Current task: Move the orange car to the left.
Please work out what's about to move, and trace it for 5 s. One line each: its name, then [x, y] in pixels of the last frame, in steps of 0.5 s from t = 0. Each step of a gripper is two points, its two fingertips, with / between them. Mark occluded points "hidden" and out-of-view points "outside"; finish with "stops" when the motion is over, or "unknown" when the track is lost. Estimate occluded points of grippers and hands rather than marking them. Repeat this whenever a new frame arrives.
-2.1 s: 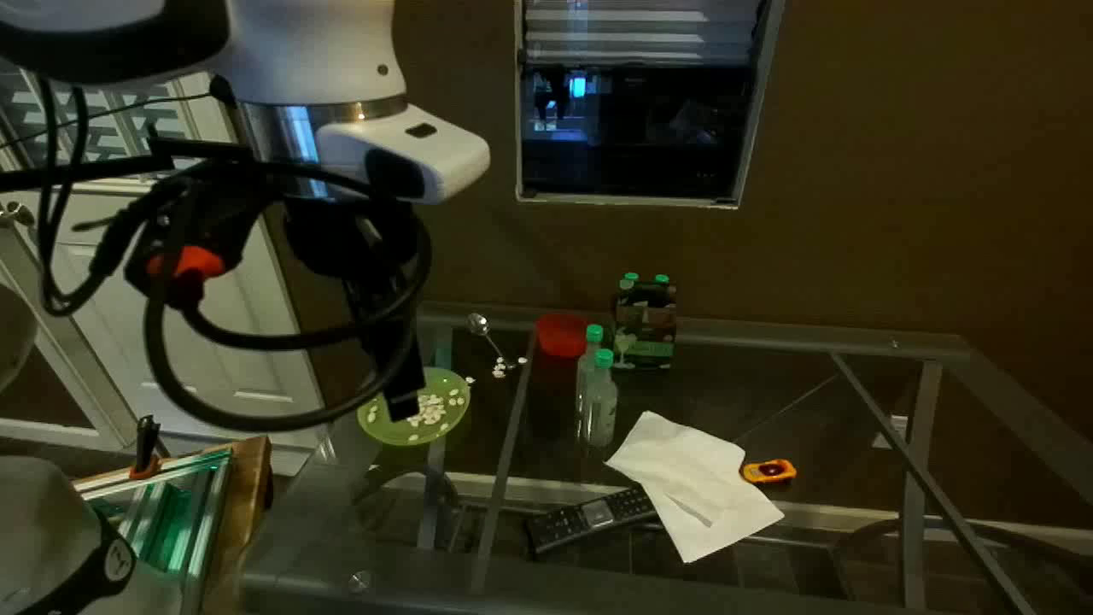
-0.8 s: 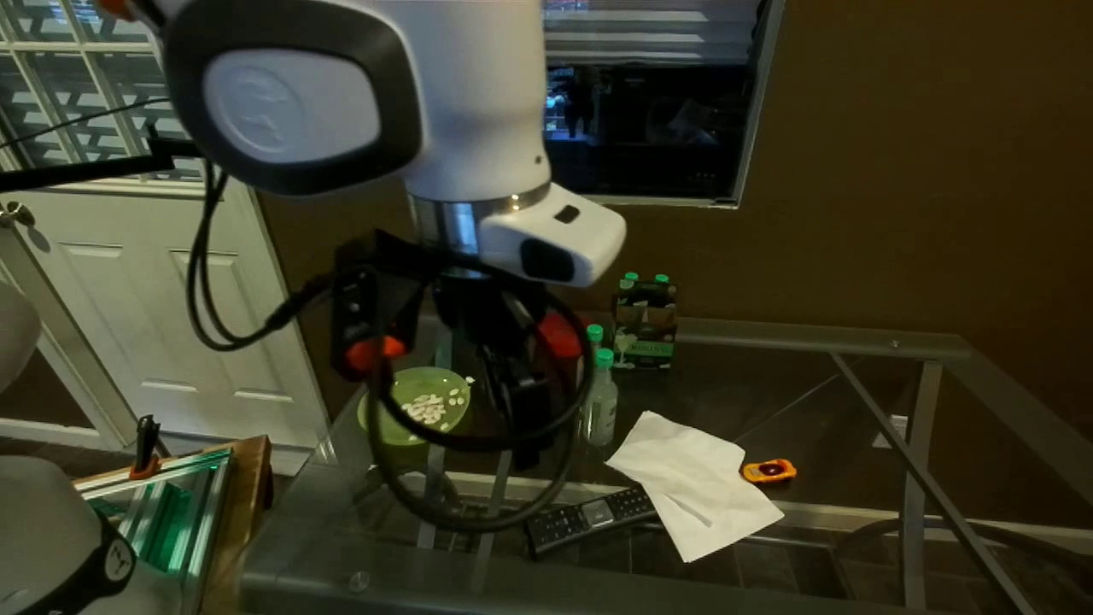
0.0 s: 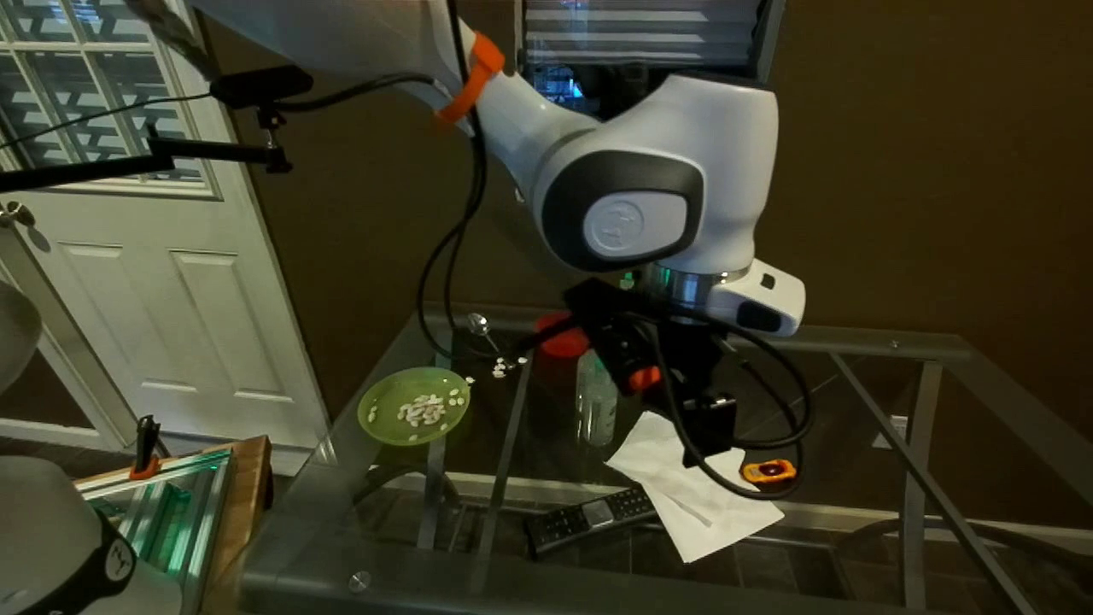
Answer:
gripper: [691, 464]/[652, 408] [739, 469]/[696, 416] [760, 474]/[718, 424] [780, 476]/[744, 427] [780, 478]/[745, 429] [780, 477]/[745, 429] [784, 484]/[746, 435] [789, 479]/[752, 432] [794, 486]/[757, 440] [777, 486]/[760, 462] [779, 477]/[767, 461]

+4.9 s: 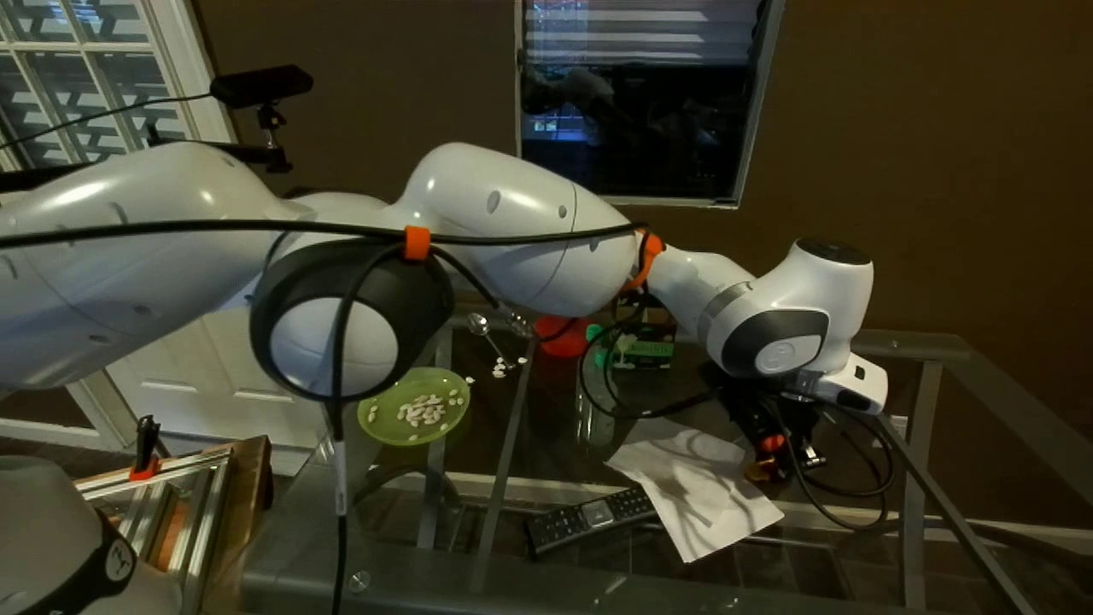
orange toy car: [770, 470] [762, 441] [721, 408] [688, 383] [661, 353] [628, 340] [604, 333] [580, 326] [549, 323] [546, 324] [536, 322]
gripper: [777, 482]/[764, 465] [766, 450]/[754, 434] [726, 421]/[715, 406] [694, 394]/[681, 380] [671, 358]/[655, 349] [639, 341]/[622, 335] [616, 333]/[598, 329] [595, 328]/[576, 325] [560, 323]/[542, 322] stops

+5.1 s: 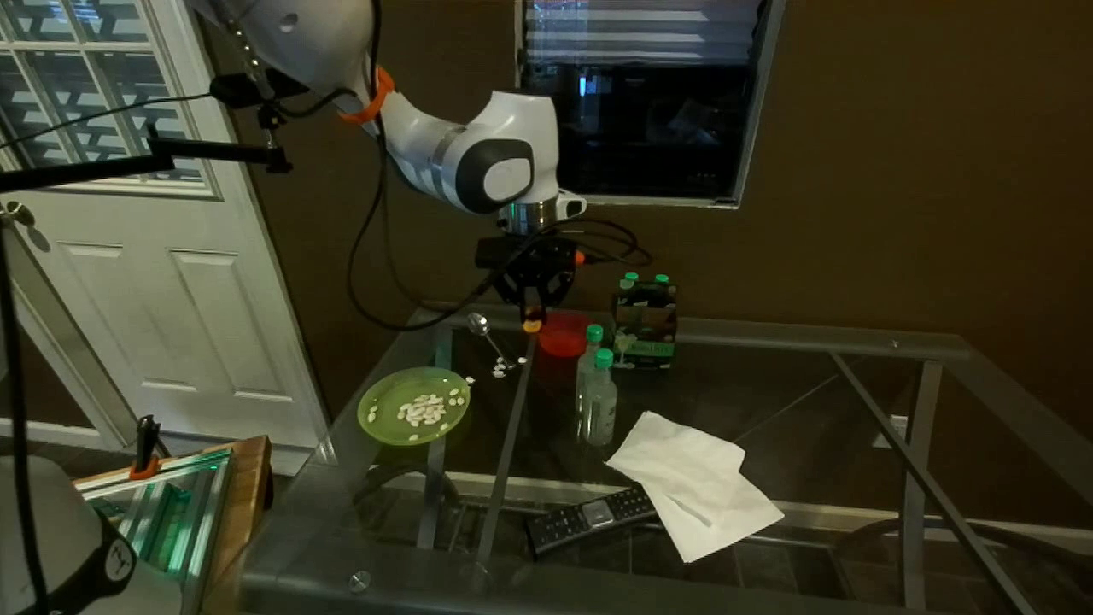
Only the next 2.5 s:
gripper: [545, 322]/[527, 321] [536, 322]/[520, 322] [530, 318]/[516, 316] [528, 320]/[514, 318] [528, 331]/[514, 329] [532, 326]/[504, 323]

